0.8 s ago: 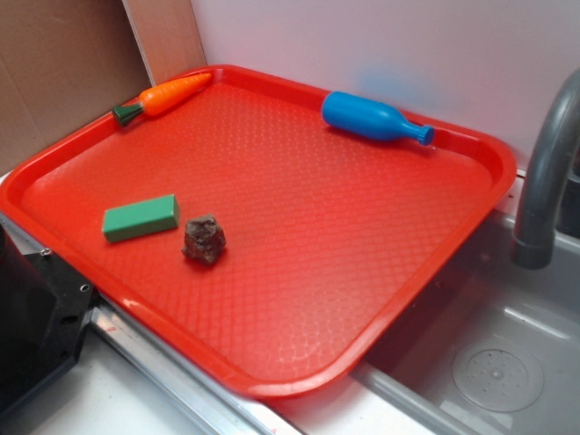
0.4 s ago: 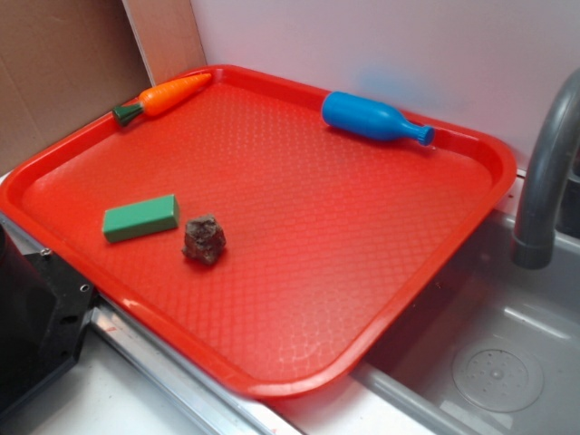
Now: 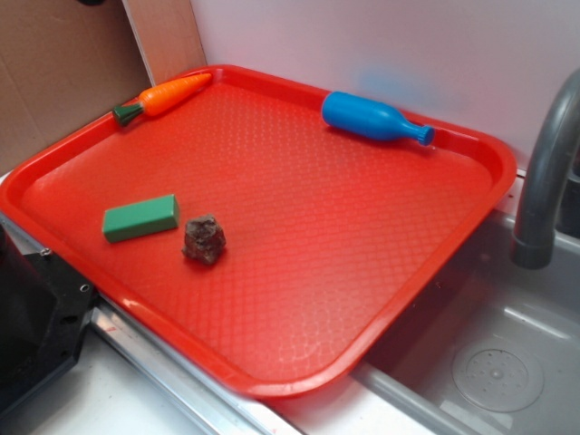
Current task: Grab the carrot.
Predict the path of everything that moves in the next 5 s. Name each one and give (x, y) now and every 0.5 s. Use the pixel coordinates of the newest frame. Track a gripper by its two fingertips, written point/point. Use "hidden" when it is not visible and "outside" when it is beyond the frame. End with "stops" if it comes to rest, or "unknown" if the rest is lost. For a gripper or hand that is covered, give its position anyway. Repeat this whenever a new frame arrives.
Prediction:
robot's right gripper: outside outside/(112, 9) (88, 1)/(124, 23) (112, 56)/(156, 79) (124, 107)/(159, 137) (112, 104)/(145, 132) (101, 98)/(134, 124) (116, 111)/(148, 135) (139, 109)/(171, 135) (147, 115)/(177, 141) (132, 106)/(163, 132)

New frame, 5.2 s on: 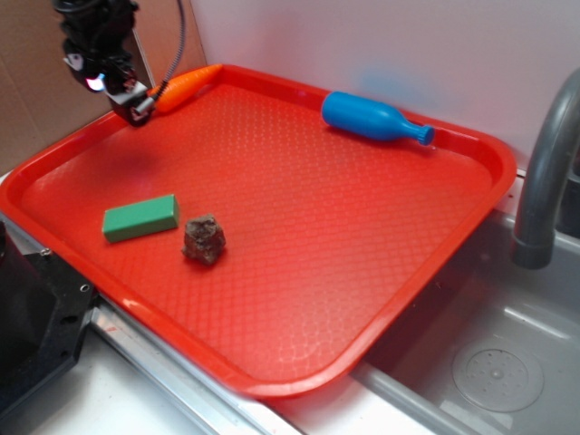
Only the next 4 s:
orange toy carrot: (172, 94) (174, 95) (175, 95) (176, 95) (179, 96) (181, 96) (176, 105) (170, 79) (132, 63)
robot's right gripper: (107, 90)/(141, 117) (110, 105)/(143, 129) (123, 107)/(154, 132) (151, 105)/(178, 134) (171, 105)/(200, 130) (179, 106)/(200, 120) (172, 114)/(189, 127) (164, 73)/(181, 94) (112, 61)/(127, 82)

